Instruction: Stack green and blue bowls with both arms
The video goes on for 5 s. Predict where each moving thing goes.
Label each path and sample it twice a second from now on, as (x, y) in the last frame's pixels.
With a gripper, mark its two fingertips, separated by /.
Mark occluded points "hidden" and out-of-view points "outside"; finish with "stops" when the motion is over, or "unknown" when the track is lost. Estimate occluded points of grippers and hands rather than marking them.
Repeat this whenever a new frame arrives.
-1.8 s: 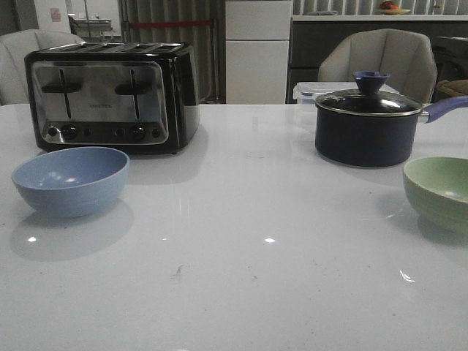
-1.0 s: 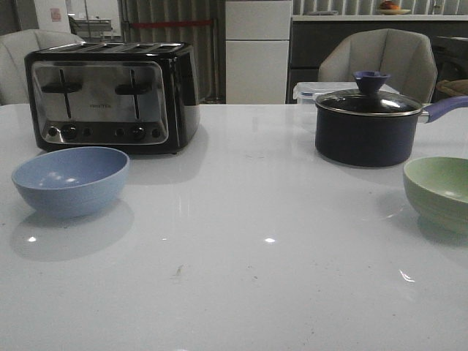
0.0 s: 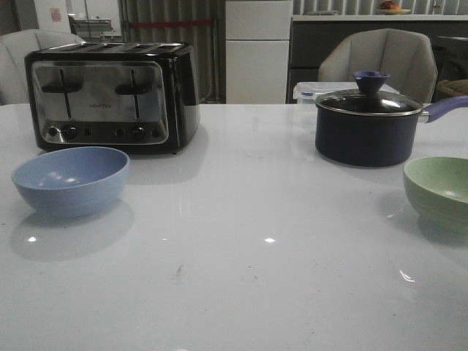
green bowl: (455, 195) (455, 195) (455, 195) (455, 195) (455, 195) (432, 173) (371, 143) (236, 199) (222, 233) stops
robot's right gripper: outside outside outside outside outside outside (407, 137)/(422, 138) (273, 185)/(286, 183) (256, 225)/(274, 220) (247, 124)/(280, 120) (362, 90)/(395, 79)

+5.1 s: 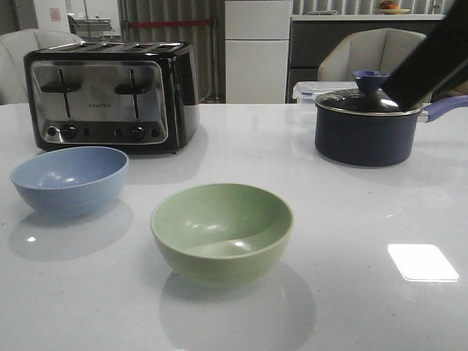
blue bowl: (71, 181) (71, 181) (71, 181) (70, 177) (69, 172) (84, 121) (190, 105) (219, 167) (221, 200) (222, 213) (222, 213)
robot's left gripper: outside outside outside/(20, 123) (8, 173)/(45, 175) (29, 189)/(39, 189) (39, 115)/(48, 116) (145, 89)/(154, 90) (181, 167)/(190, 169) (178, 186)/(205, 193) (138, 59)/(169, 59) outside/(2, 56)
robot's right gripper: (389, 104)/(421, 90) outside outside stops

